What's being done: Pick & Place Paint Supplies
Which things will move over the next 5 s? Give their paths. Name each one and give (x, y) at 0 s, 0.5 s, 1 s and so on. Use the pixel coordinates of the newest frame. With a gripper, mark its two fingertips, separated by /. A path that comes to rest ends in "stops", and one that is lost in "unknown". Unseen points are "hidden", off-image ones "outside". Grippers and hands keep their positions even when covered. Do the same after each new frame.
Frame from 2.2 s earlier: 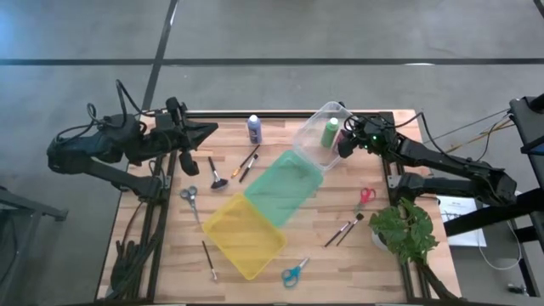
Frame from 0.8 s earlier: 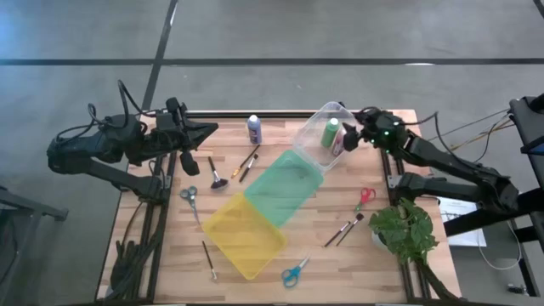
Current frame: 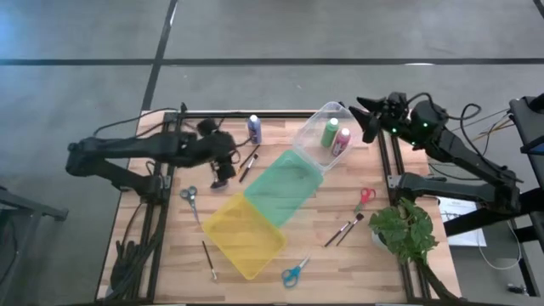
blue paint bottle: (254, 130) (254, 130) (254, 130) (254, 130) (254, 130) (255, 130) (255, 129) (276, 101) (295, 102) (310, 122) (313, 132)
robot's left gripper: (230, 138)/(235, 149) (247, 119)/(249, 132) (254, 110)/(256, 122) (250, 114)/(253, 125) (253, 115)/(256, 126) (254, 115)/(258, 125) (255, 116)/(257, 121) (268, 82)/(270, 88) (293, 89)/(295, 95) (310, 109)/(311, 115) (314, 119)/(315, 125)

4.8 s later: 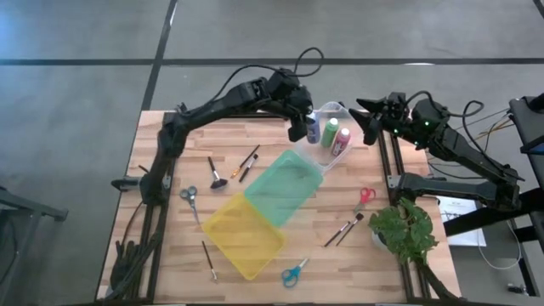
blue paint bottle: (313, 128) (313, 138) (312, 141) (311, 143) stops
robot's left gripper: (312, 114)/(314, 120) (315, 124)/(316, 130) (314, 128)/(315, 133) (314, 129)/(316, 135) (316, 130)/(317, 136) (316, 133)/(317, 138) (316, 129)/(319, 141) (320, 115)/(324, 129) (272, 101)/(278, 115) (226, 142)/(235, 153) (196, 179)/(211, 180)

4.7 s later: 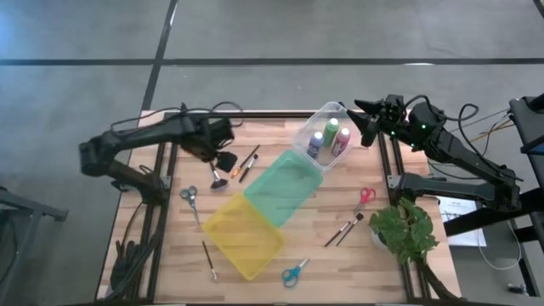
robot's left gripper: (210, 158)/(223, 164) (190, 190)/(205, 191) (191, 201)/(198, 201) (193, 212)/(200, 211) (194, 216)/(200, 215) (193, 216)/(199, 215) (193, 216)/(199, 215) (192, 216)/(199, 215) (195, 216)/(197, 215) (197, 215)/(197, 215) (198, 212)/(198, 212)

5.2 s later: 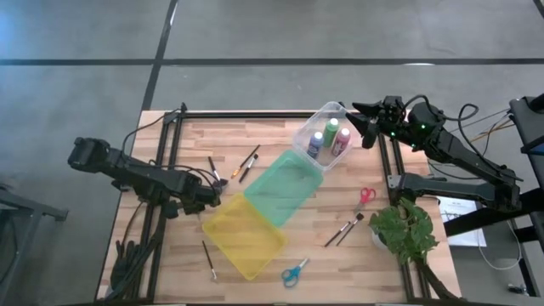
gray-handled scissors: (193, 201) (192, 200) (192, 199) (192, 198) (192, 197) (192, 193) (193, 189) (195, 186) (203, 182) (218, 176) (232, 172)
robot's left gripper: (198, 212)/(198, 212) (192, 212)/(197, 210) (191, 208)/(197, 206) (192, 207)/(197, 205) (190, 201)/(196, 199) (191, 198)/(195, 196) (192, 198)/(194, 197) (195, 195)/(198, 194) (203, 187)/(206, 185) (218, 178)/(220, 176) (235, 174)/(236, 173)

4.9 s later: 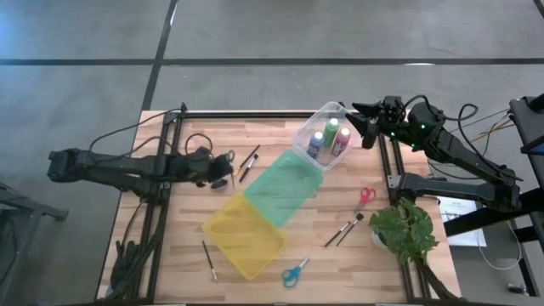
gray-handled scissors: (230, 168) (241, 185) (241, 209) (246, 228) stops
red-handled scissors: (365, 199) (365, 199) (365, 199) (365, 199) (365, 199) (365, 199) (365, 199) (364, 199) (364, 198) (363, 198) (349, 199)
robot's left gripper: (231, 172)/(233, 171) (238, 196)/(239, 196) (236, 214)/(236, 217) (238, 219)/(237, 223) (245, 208)/(244, 214) (239, 180)/(239, 186) (235, 178)/(235, 184) stops
robot's right gripper: (345, 114)/(351, 105) (345, 114)/(351, 105) (345, 117)/(351, 108) (345, 117)/(351, 108) (340, 138)/(344, 129) (330, 186)/(331, 175) (350, 184)/(363, 178) (355, 189)/(369, 187) (356, 198)/(369, 197) (353, 199)/(366, 199) (334, 196)/(346, 198)

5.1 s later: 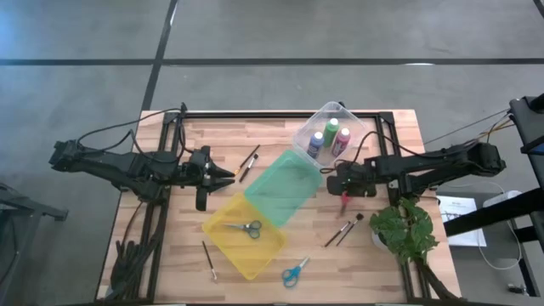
red-handled scissors: (345, 200) (344, 201) (344, 201) (343, 203) (341, 205) (328, 218) (292, 222) (265, 228) (247, 228) (242, 220) (242, 220)
thin black paintbrush: (337, 234) (337, 234) (337, 234) (334, 237) (332, 241) stops
robot's right gripper: (332, 194)/(344, 195) (350, 192)/(363, 193) (349, 196)/(362, 197) (349, 197)/(354, 197) (344, 198)/(344, 198) (327, 207)/(327, 207) (291, 211)/(291, 211) (254, 221)/(254, 221) (246, 221)/(246, 220) (255, 227)/(259, 220) (278, 239)/(280, 231)

